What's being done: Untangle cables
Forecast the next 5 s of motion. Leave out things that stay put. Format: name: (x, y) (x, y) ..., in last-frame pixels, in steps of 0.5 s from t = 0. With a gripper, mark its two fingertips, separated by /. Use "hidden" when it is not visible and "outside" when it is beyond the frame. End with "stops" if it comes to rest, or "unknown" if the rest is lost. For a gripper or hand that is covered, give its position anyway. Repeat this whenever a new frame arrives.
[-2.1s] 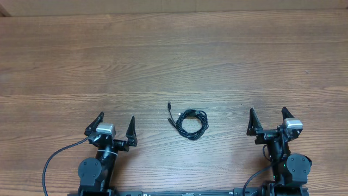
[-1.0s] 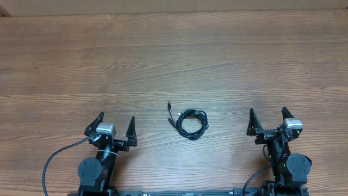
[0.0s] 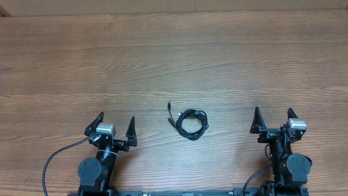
coiled black cable bundle: (190, 123) (190, 123) (190, 123) (190, 123) (190, 123) (190, 123) (189, 122) (185, 115) (180, 108) stops
robot's left gripper: (104, 114)/(132, 117) (104, 114)/(132, 117) (111, 116)/(137, 120) (121, 110)/(145, 110) (152, 93)/(176, 97) (174, 107)/(185, 111) (180, 117)/(182, 118) (168, 98)/(168, 98) (170, 108)/(175, 103) (161, 88)/(183, 88) (174, 93)/(179, 98)
robot's right gripper: (258, 108)/(287, 109) (259, 108)/(288, 109) (259, 108)/(288, 110) (259, 108)/(288, 110) (259, 108)/(288, 110) (259, 108)/(288, 110) (259, 108)/(288, 110) (258, 108)/(288, 110) (247, 111)/(263, 111) (237, 121)/(253, 125) (228, 126)/(242, 130)

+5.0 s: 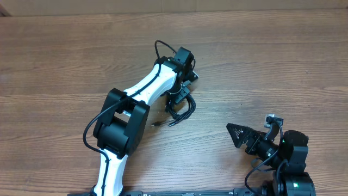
coiled black cable bundle: (180, 108) (178, 104) (176, 100) (178, 100) (181, 101) (176, 96) (177, 100) (177, 99) (179, 98) (182, 95) (187, 88)
robot's left gripper: (174, 93)/(179, 98) (165, 89)/(166, 89) (162, 96)/(164, 96) (165, 102)/(166, 101) (165, 101)/(166, 100) (167, 93)/(168, 93) (164, 96)/(166, 96) (164, 97)/(165, 97) (166, 90)/(167, 90) (167, 89)/(168, 89) (180, 82)/(181, 82)
robot's right gripper: (228, 126)/(242, 130) (232, 113)/(243, 120) (200, 115)/(214, 114) (186, 119)/(195, 117) (191, 124)/(191, 124) (189, 113)/(191, 113) (184, 117)/(192, 116) (188, 121)/(188, 121) (185, 109)/(185, 109) (191, 100)/(191, 100) (193, 86)/(193, 86)

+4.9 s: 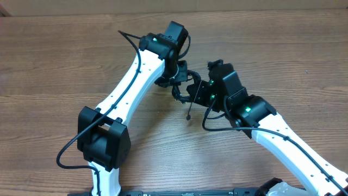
coiled black cable bundle: (186, 88) (192, 89) (204, 94) (213, 97) (213, 97) (211, 97) (207, 93) (203, 88) (201, 87) (199, 87) (197, 87)
robot's left gripper: (177, 83)/(178, 83) (184, 82)/(185, 81) (187, 78)/(188, 78) (166, 65)/(166, 65) (180, 69)/(197, 66) (178, 75)/(196, 72) (172, 79)/(190, 75) (168, 83)/(192, 76) (196, 80)/(211, 90) (194, 91)/(196, 99) (189, 97)/(189, 98)
robot's right gripper: (190, 89)/(190, 89) (191, 88)/(191, 88) (190, 82)/(207, 93) (204, 83)/(224, 94) (221, 83)/(246, 85) (216, 93)/(228, 90) (221, 94)/(221, 94) (202, 93)/(210, 104) (256, 91)/(268, 108) (270, 98)/(282, 115) (266, 97)/(278, 114)

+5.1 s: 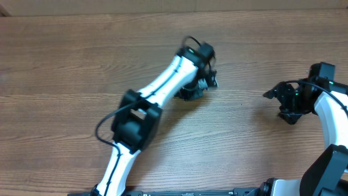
coiled black cable bundle: (197, 87) (181, 75) (190, 76) (194, 82) (195, 77) (200, 60) (205, 54) (209, 50) (206, 51) (177, 58) (176, 60)
robot's left gripper: (190, 95)/(190, 95) (183, 85)/(183, 85) (194, 89)/(194, 90) (195, 94)/(195, 95) (192, 91)/(193, 95) (176, 63)/(184, 62) (180, 70)/(199, 55) (200, 73)/(209, 59) (197, 61)/(197, 61) (165, 61)/(166, 61) (167, 60)/(167, 60)
robot's right gripper: (262, 95)/(276, 113) (227, 78)/(238, 90) (209, 76)/(214, 85) (198, 79)/(203, 88) (197, 84)/(198, 84) (203, 64)/(204, 64) (209, 52)/(209, 52) (209, 52)/(209, 52) (206, 57)/(208, 59) (214, 69)/(227, 79) (193, 90)/(202, 88)

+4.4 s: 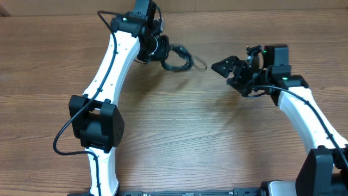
coiled black cable bundle: (177, 58) (176, 60) (175, 62) (177, 76) (178, 83) (177, 84) (181, 82) (188, 81) (194, 79) (177, 69) (175, 70)
robot's left gripper: (165, 58)/(166, 58) (167, 63)/(168, 63) (165, 54)/(166, 54) (169, 60)/(169, 61) (177, 69)/(178, 70) (176, 70)/(176, 70) (181, 76)/(181, 76) (165, 61)/(185, 76) (179, 78)/(189, 78) (167, 71)/(168, 71) (163, 69)/(164, 69)
robot's right gripper: (214, 68)/(227, 80) (196, 87)/(207, 86) (189, 93)/(189, 93) (198, 80)/(205, 81) (190, 83)/(193, 80) (187, 86)/(189, 82) (185, 82)/(186, 82) (196, 74)/(196, 74) (196, 73)/(197, 73) (194, 74)/(206, 78) (193, 76)/(208, 77)

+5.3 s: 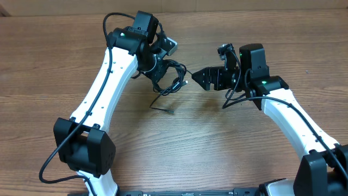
coiled black cable bundle: (169, 79) (167, 77) (167, 69) (167, 74) (165, 69) (171, 71) (176, 75) (173, 78) (171, 82) (171, 88) (180, 96)
robot's left gripper: (161, 73)/(162, 74) (162, 71)/(162, 71) (165, 65)/(166, 65) (164, 72)/(165, 72) (160, 66)/(161, 67) (168, 69)/(169, 69) (172, 72)/(173, 72) (177, 81)/(178, 82) (170, 82)/(170, 83) (162, 83)/(162, 84) (176, 90)/(177, 91)
robot's right gripper: (194, 76)/(211, 74) (189, 83)/(204, 76) (178, 84)/(193, 74) (190, 55)/(192, 55) (196, 64)/(203, 65) (184, 66)/(193, 64) (184, 64)/(194, 64) (211, 64)/(225, 68) (232, 64)/(254, 72) (210, 76)/(221, 70) (185, 90)/(192, 80)

